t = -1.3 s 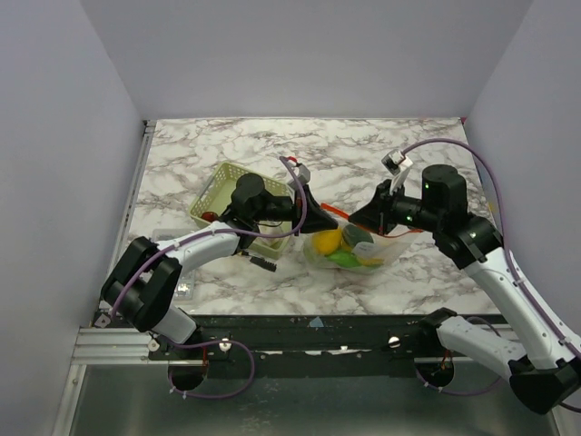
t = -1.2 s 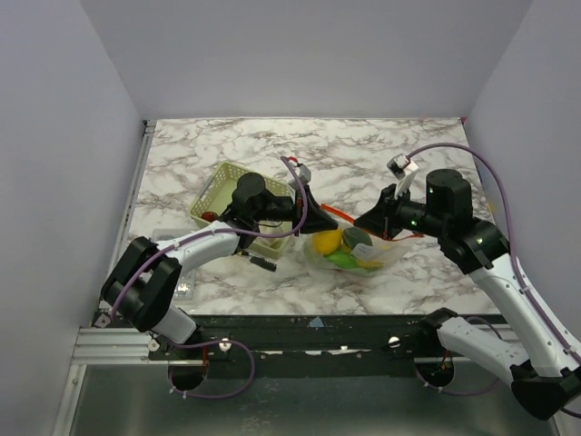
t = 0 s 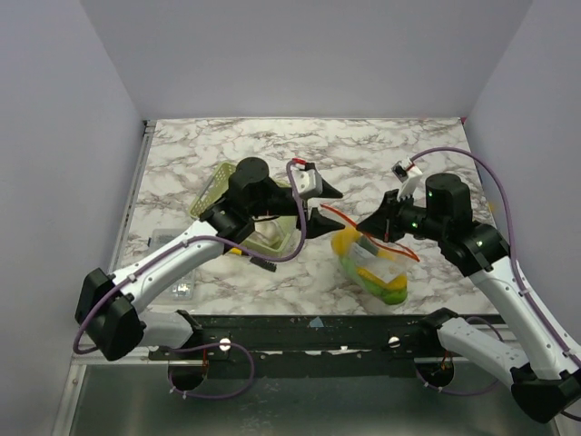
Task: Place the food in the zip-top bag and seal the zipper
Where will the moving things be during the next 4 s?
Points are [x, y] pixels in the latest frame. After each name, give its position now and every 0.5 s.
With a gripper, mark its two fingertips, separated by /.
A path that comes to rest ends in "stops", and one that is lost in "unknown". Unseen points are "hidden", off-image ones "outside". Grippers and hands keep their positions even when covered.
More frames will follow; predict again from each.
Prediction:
clear zip-top bag with red zipper and toy food: [371, 259] [365, 258] [358, 254] [351, 251] [352, 242] [362, 227] [365, 215] [366, 210] [366, 210]
robot's left gripper: [343, 197]/[346, 225] [350, 220]/[349, 233] [343, 219]/[343, 220] [334, 214]/[334, 214] [332, 214]/[332, 214] [354, 201]/[354, 201] [341, 169]/[363, 185] [271, 126]/[305, 154] [203, 135]/[246, 163]
robot's right gripper: [359, 225]/[359, 225] [357, 227]/[357, 227] [372, 230]/[372, 230] [391, 240]/[391, 240] [393, 237]/[412, 236] [396, 222]/[420, 224] [389, 224]/[414, 227] [404, 206]/[434, 208] [428, 196]/[458, 199]

